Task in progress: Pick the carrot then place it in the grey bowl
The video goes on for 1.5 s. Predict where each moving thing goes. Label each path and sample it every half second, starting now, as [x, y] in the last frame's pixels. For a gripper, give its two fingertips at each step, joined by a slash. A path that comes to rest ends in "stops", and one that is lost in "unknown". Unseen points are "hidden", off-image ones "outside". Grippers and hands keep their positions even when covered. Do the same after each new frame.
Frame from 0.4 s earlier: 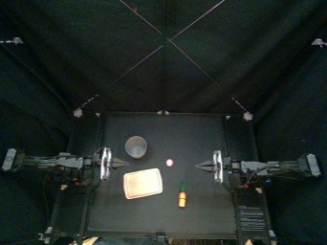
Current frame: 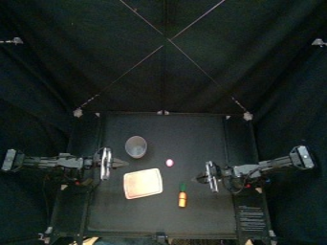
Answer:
right gripper: [192, 180]/[192, 179] [193, 196]/[191, 190] [183, 202]/[186, 191] [179, 203]/[183, 194]

